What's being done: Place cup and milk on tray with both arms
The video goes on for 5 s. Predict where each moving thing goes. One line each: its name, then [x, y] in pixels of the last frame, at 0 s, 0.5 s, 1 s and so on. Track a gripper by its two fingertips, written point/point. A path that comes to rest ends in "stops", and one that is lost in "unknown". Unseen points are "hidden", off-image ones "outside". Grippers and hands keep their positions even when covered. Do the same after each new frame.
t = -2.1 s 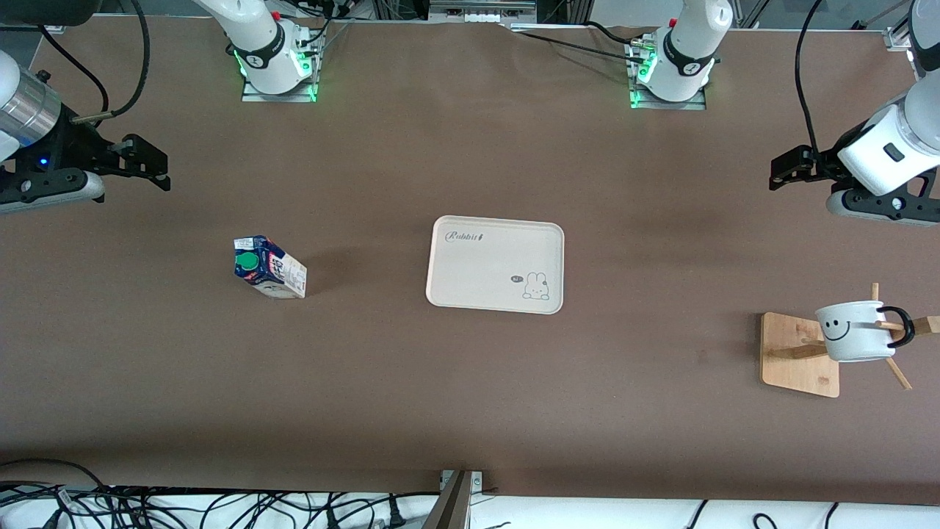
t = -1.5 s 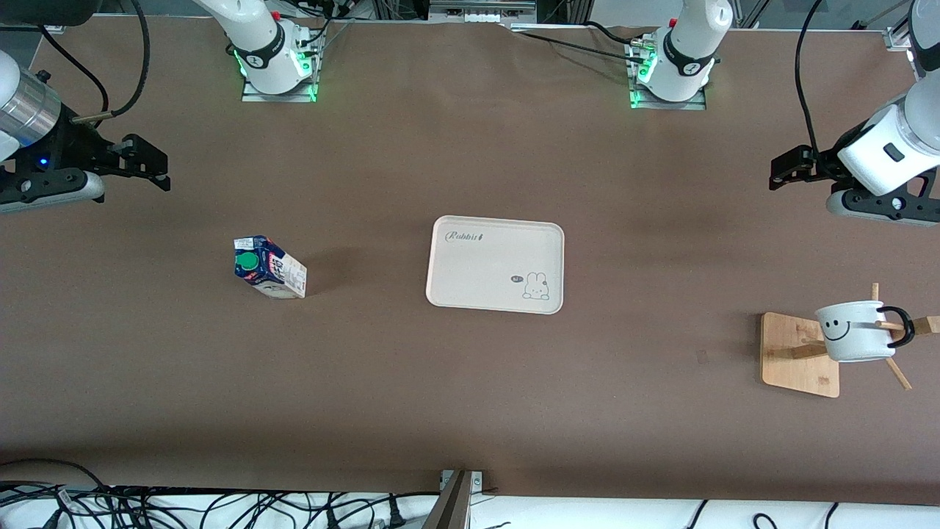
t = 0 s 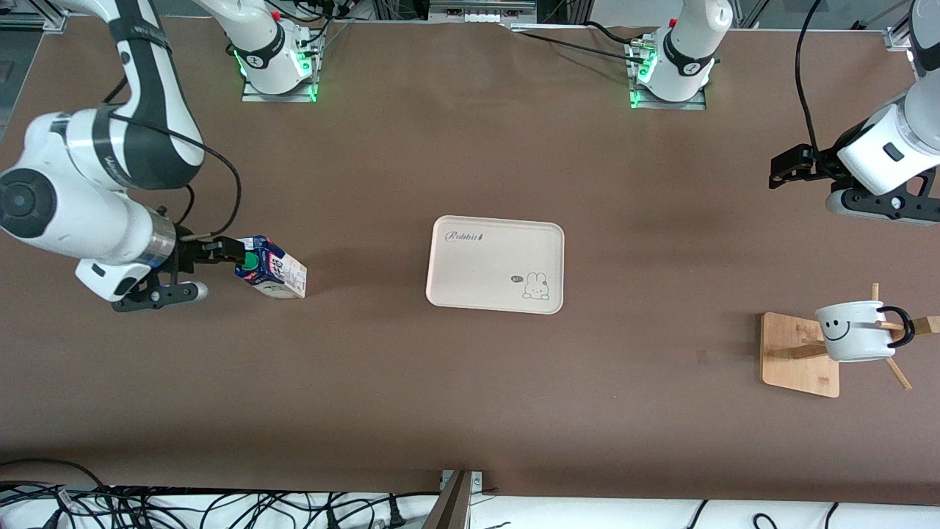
blue and white milk carton: [270, 267] [270, 267] [276, 268] [286, 270] [365, 259] [444, 248] [453, 254] stops
robot's left gripper: [772, 183]/[829, 191] [774, 185]/[830, 190] [776, 207]/[834, 210] [770, 213]/[827, 216] [773, 222]/[830, 225] [772, 228]/[829, 232] stops
robot's right gripper: [192, 264]/[240, 256] [222, 263]/[267, 261] [235, 257]/[268, 255] [257, 256]/[277, 255] [337, 237]/[360, 237] [438, 222]/[461, 224] [442, 234]/[463, 237] [439, 239]/[471, 243] [407, 240]/[453, 247] [304, 236]/[356, 242] [174, 232]/[229, 227]

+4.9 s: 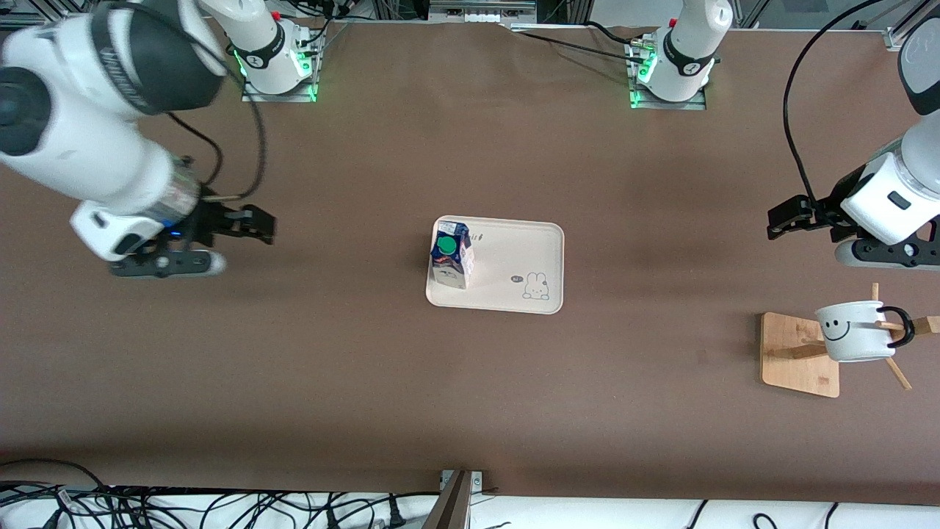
robot's left gripper: [771, 234]/[829, 237] [771, 235]/[829, 237] [771, 235]/[829, 237] [767, 240]/[824, 242] [767, 241]/[824, 242] [768, 244]/[825, 245] [768, 246]/[825, 247] [767, 246]/[824, 247] [770, 260]/[827, 260] [798, 270]/[847, 264] [807, 285]/[833, 273]
robot's right gripper: [213, 239]/[268, 237] [128, 186]/[184, 179] [129, 185]/[185, 178] [123, 188]/[180, 181] [116, 190]/[175, 183] [118, 190]/[177, 183] [117, 191]/[176, 183] [119, 183]/[178, 175] stops

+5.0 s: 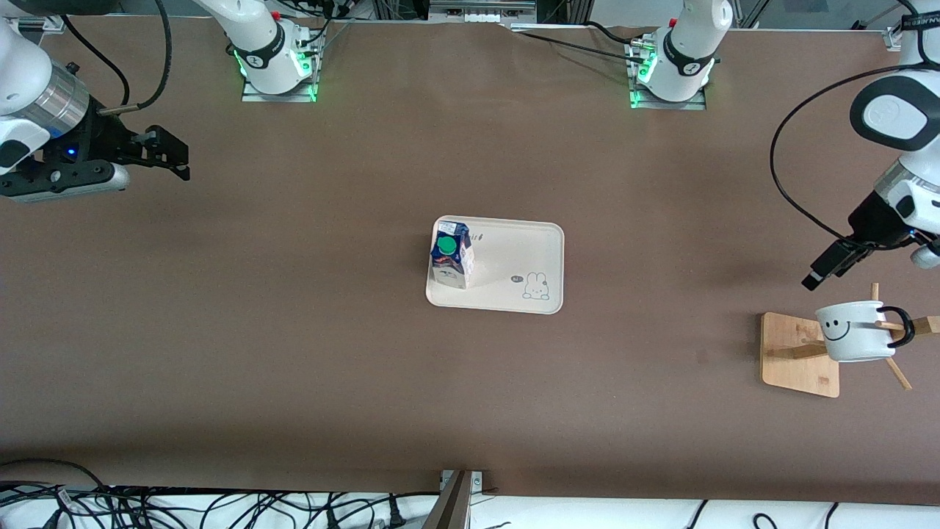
white smiley cup: [859, 331] [859, 331] [859, 331] [859, 331] [860, 333] [862, 336] [862, 335] [862, 333] [858, 336] [850, 336] [821, 335]
robot's left gripper: [808, 287]/[833, 274] [812, 317]/[838, 305] [811, 318]/[837, 306] [811, 318]/[837, 306] [814, 320]/[833, 312] [820, 323]/[840, 316] [817, 323]/[840, 316] [824, 323]/[830, 321] [825, 327]/[828, 326] [818, 326]/[821, 326] [791, 320]/[795, 321]

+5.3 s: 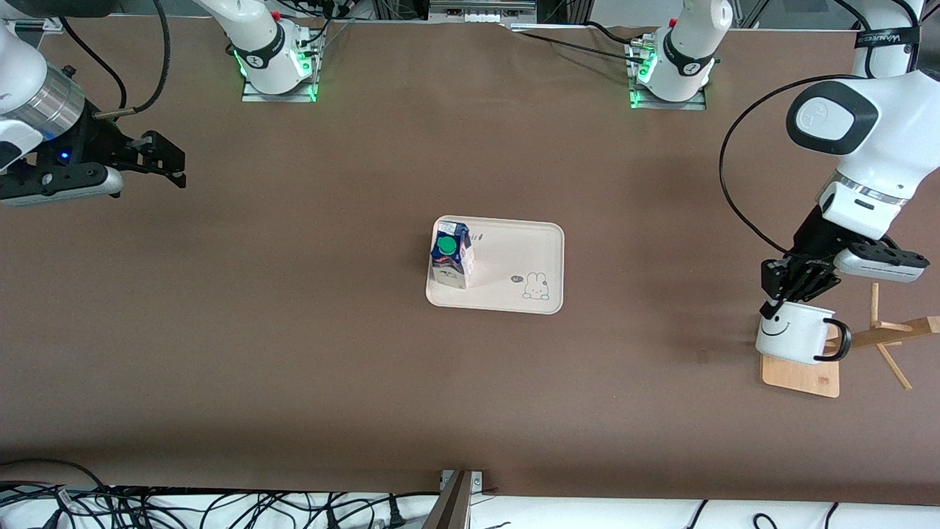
white smiley cup: [797, 334] [778, 309] [764, 282] [746, 254] [634, 256] hidden hidden hidden hidden hidden hidden
robot's left gripper: [766, 316]/[769, 317] [743, 297]/[746, 298] [750, 258]/[754, 259] [727, 220]/[731, 221] [611, 236]/[615, 236] [532, 266]/[535, 266] [529, 270]/[532, 269] [520, 261]/[523, 261] [512, 261]/[531, 261] [511, 268]/[552, 267] [588, 283]/[634, 275]

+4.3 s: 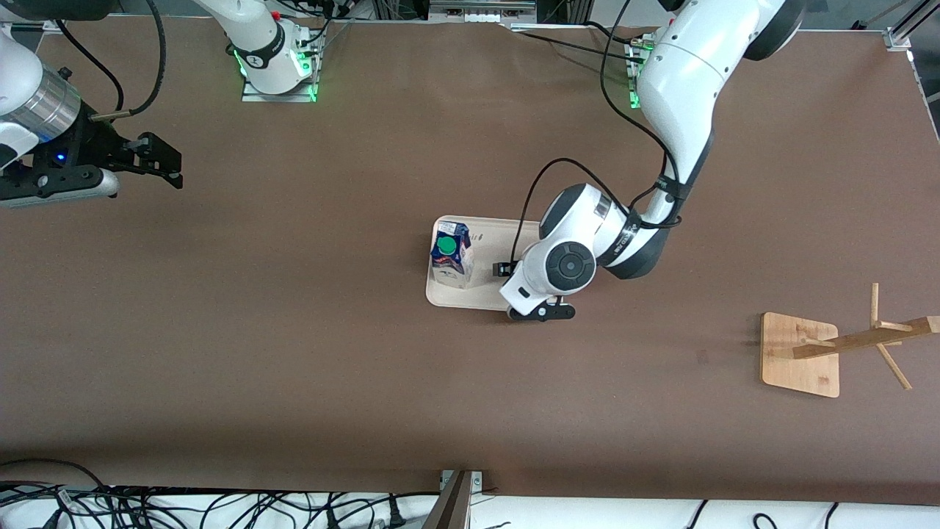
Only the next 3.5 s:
robot's left gripper: [506, 267]/[543, 267] [553, 282]/[597, 277] [650, 266]/[700, 260] [716, 234]/[776, 235] [760, 228]/[817, 235] [751, 196]/[809, 204] stops

